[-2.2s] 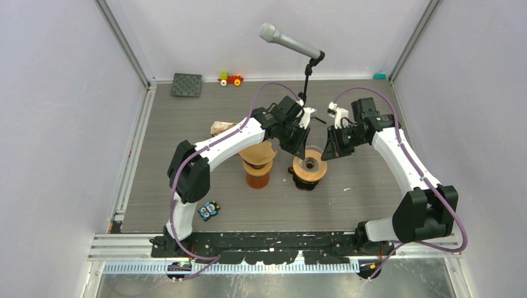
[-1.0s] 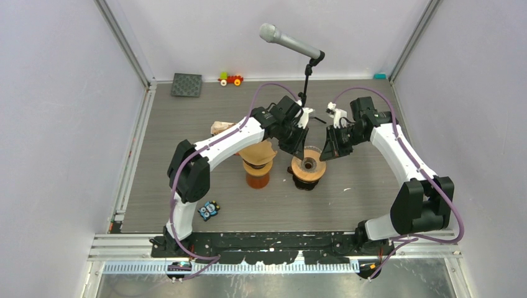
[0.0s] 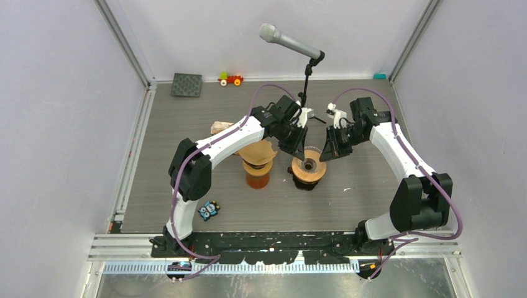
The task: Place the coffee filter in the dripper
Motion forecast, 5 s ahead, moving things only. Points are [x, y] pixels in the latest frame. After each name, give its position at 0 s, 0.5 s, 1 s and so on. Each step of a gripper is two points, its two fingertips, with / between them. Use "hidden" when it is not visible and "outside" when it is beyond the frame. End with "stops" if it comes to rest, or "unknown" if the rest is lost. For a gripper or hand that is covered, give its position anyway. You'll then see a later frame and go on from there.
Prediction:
robot's left gripper: [302, 160]/[304, 160] [302, 160]/[304, 160] [302, 160]/[304, 160] [302, 160]/[304, 161] [302, 160]/[304, 161] [303, 160]/[304, 161] [303, 160]/[305, 161] [303, 159]/[304, 160] [303, 162]/[307, 164] [302, 149]/[311, 154] [291, 131]/[302, 138]
robot's right gripper: [320, 161]/[321, 160] [320, 160]/[321, 160] [320, 161]/[321, 161] [320, 161]/[321, 161] [320, 161]/[321, 161] [320, 161]/[321, 161] [320, 161]/[321, 161] [320, 160]/[321, 160] [320, 157]/[324, 156] [322, 148]/[328, 147] [329, 137]/[336, 135]

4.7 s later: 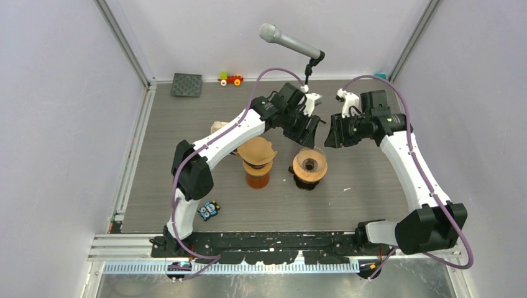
robot's left gripper: [302, 140]/[313, 146] [268, 118]/[279, 127] [212, 112]/[220, 115] [226, 115]/[232, 120] [243, 122]/[245, 127] [244, 127]/[246, 132] [243, 131]/[245, 134] [245, 132]/[245, 133] [245, 132]/[245, 132] [245, 130]/[245, 131] [243, 125]/[246, 130]

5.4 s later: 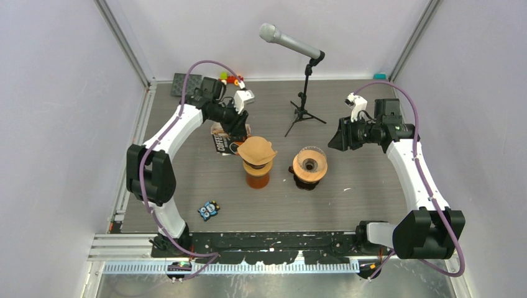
white paper coffee filter: hidden hidden hidden hidden hidden [231, 136] [231, 136] [231, 135] [231, 131] [229, 121] [239, 115]
robot's left gripper: [243, 129]/[247, 134] [244, 130]/[246, 134] [246, 132]/[247, 134] [246, 131]/[247, 132] [246, 131]/[247, 132] [245, 126]/[246, 128] [243, 124]/[247, 130] [244, 128]/[245, 130] [242, 122]/[242, 123] [234, 106]/[235, 107] [239, 99]/[239, 100]
robot's right gripper: [329, 145]/[336, 142] [329, 145]/[335, 143] [329, 145]/[336, 143] [329, 145]/[335, 143] [329, 145]/[335, 143] [329, 146]/[335, 143] [329, 146]/[335, 144] [329, 147]/[335, 144] [329, 147]/[335, 145] [328, 138]/[334, 134] [311, 119]/[318, 112]

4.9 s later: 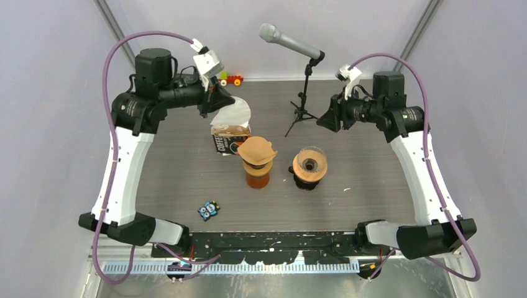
white paper coffee filter: [232, 114] [262, 120] [275, 129] [279, 132] [281, 128] [283, 135] [284, 146] [286, 156] stops
robot's left gripper: [235, 99]/[235, 99] [256, 102]/[256, 103] [273, 113]/[273, 113] [275, 113]/[275, 114] [273, 122]/[276, 130] [276, 134]/[276, 135] [279, 153]/[279, 154] [279, 161]/[279, 162] stops
robot's right gripper: [317, 122]/[324, 116] [298, 131]/[302, 121] [290, 146]/[292, 135] [288, 144]/[289, 143] [289, 142]/[289, 142] [289, 141]/[289, 139] [294, 141]/[299, 129] [299, 138]/[301, 133] [301, 138]/[304, 132] [301, 141]/[303, 135] [300, 143]/[302, 137]

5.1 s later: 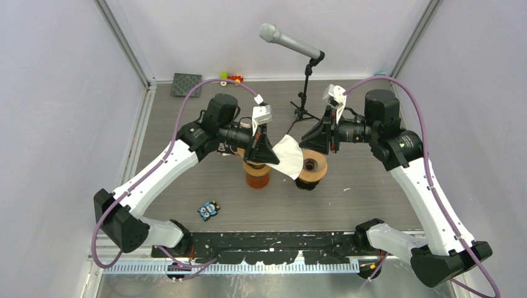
robot's right gripper: [300, 143]/[301, 138] [298, 145]/[300, 140] [299, 141]/[301, 137] [299, 141]/[301, 136] [300, 146]/[301, 141] [301, 146]/[303, 141] [306, 155]/[306, 149] [300, 155]/[301, 150] [298, 157]/[299, 152] [296, 159]/[297, 154] [293, 160]/[293, 156]

